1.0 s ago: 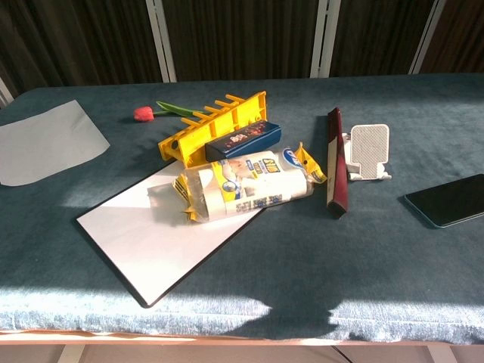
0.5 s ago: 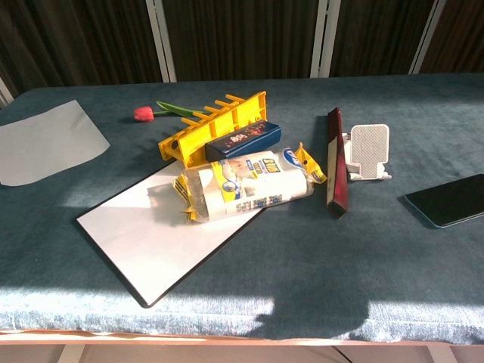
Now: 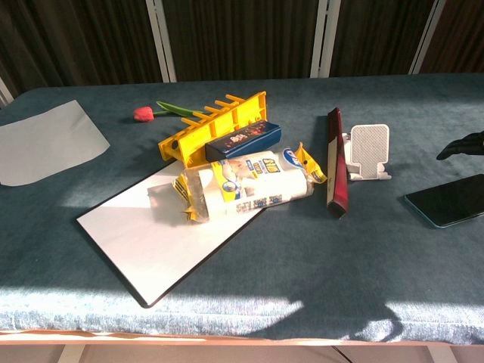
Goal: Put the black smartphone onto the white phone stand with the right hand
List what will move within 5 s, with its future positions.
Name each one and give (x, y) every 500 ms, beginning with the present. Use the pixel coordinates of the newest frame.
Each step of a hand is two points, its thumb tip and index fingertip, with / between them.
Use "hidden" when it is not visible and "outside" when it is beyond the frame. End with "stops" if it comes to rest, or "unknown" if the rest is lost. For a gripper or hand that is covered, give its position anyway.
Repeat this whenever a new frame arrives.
black smartphone: (462, 200) (462, 200) (460, 197) (461, 198) (459, 198) (458, 169) (417, 113) (371, 88) (384, 103) (384, 113) (381, 116)
right robot hand: (482, 201)/(437, 158) (476, 221)/(432, 181) (470, 217)/(433, 184) (474, 219)/(437, 186) (470, 219)/(434, 184) (475, 190)/(438, 154) (439, 128)/(392, 102) (396, 102)/(341, 94) (406, 112)/(355, 110) (404, 119)/(354, 120) (402, 123)/(352, 123)

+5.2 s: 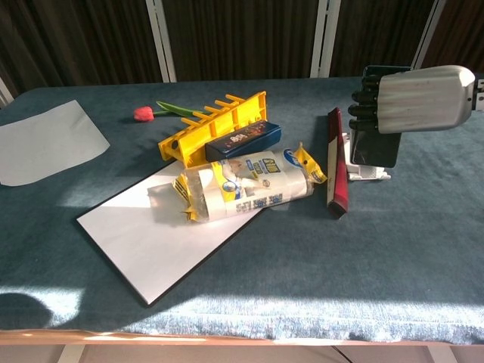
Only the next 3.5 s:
black smartphone: (380, 117) (381, 124) (380, 124) (378, 124) (375, 127) stops
right robot hand: (401, 125)/(351, 124) (401, 131)/(350, 131) (400, 132)/(348, 132) (400, 132)/(346, 132) (400, 133)/(341, 134) (405, 130)/(329, 130) (412, 126)/(336, 105) (482, 49)/(458, 37)

